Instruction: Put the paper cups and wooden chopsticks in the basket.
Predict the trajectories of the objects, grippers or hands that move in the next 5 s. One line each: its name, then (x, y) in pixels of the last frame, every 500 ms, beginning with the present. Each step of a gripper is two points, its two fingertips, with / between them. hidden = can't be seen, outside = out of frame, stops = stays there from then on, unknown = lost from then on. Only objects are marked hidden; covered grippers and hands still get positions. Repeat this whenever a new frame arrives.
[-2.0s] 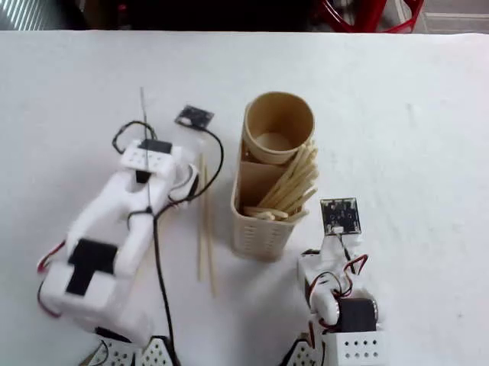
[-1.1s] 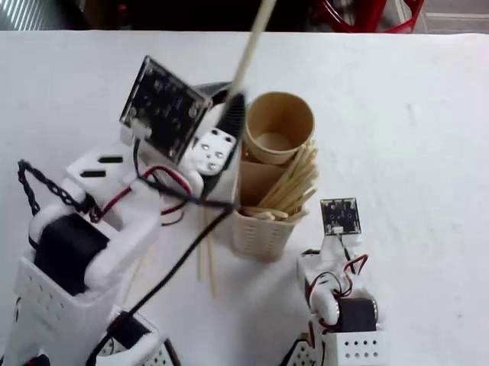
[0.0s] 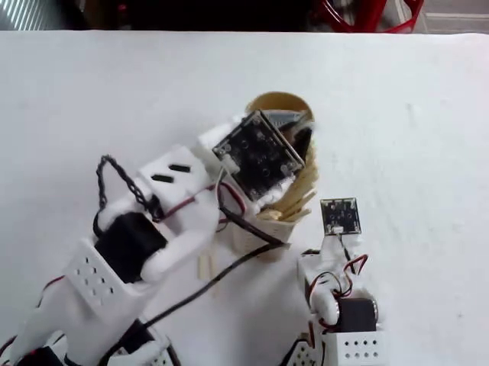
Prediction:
wooden chopstick: (278, 158) (277, 181) stops
wooden chopstick: (201, 217) (201, 217) (201, 217) (201, 217) (201, 217) (191, 216) (179, 215) (177, 215) (180, 215) (186, 215) (188, 214)
wooden chopstick: (209, 231) (209, 231) (209, 231) (209, 231) (209, 231) (197, 226) (181, 220) (181, 220) (182, 220) (186, 221) (189, 221)
left gripper: (303, 112)/(312, 127) (140, 138)/(158, 140) (177, 181)/(196, 188) (185, 192)/(203, 198) (191, 198)/(212, 205) (187, 201)/(202, 206) (181, 203)/(188, 205) (168, 199)/(185, 204) (164, 201)/(175, 205) (160, 189)/(166, 192) (169, 107)/(177, 110)

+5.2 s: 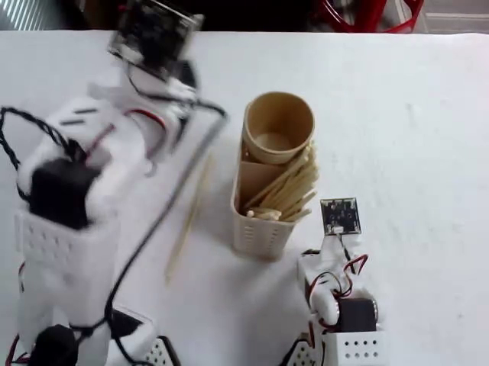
wooden chopstick: hidden (307, 126) (325, 135) hidden (286, 191) stops
wooden chopstick: (188, 214) (188, 214) hidden hidden (188, 214) (188, 214) (188, 214) (188, 214) (184, 214) (174, 211) (162, 203)
wooden chopstick: (189, 221) (189, 221) hidden hidden (189, 221) (189, 221) (189, 221) (189, 221) (185, 220) (175, 217) (163, 209)
left gripper: (178, 58)/(187, 61) (332, 97)/(338, 109) (353, 111)/(358, 122) (342, 103)/(353, 124) (70, 71)/(92, 70) (144, 188)/(163, 191) (164, 190)/(183, 196) (180, 198)/(200, 206) (183, 208)/(198, 214) (176, 205)/(183, 208) (166, 191)/(173, 193)

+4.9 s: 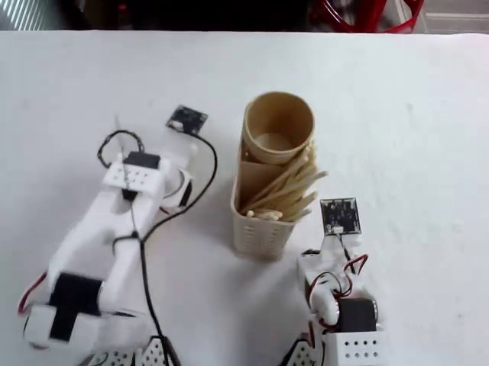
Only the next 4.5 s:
wooden chopstick: (166, 207) (186, 147) (261, 106) (318, 128) (287, 150) (250, 165) (244, 168) stops
wooden chopstick: (167, 213) (187, 153) (264, 111) (318, 134) (294, 156) (283, 180) (283, 185) stops
left gripper: (168, 198)/(175, 201) (187, 140)/(195, 143) (265, 97)/(273, 107) (318, 122)/(326, 137) (298, 118)/(310, 133) (247, 98)/(260, 111) (167, 140)/(182, 148) (116, 190)/(130, 194) (116, 228)/(128, 231) (122, 237)/(129, 239)

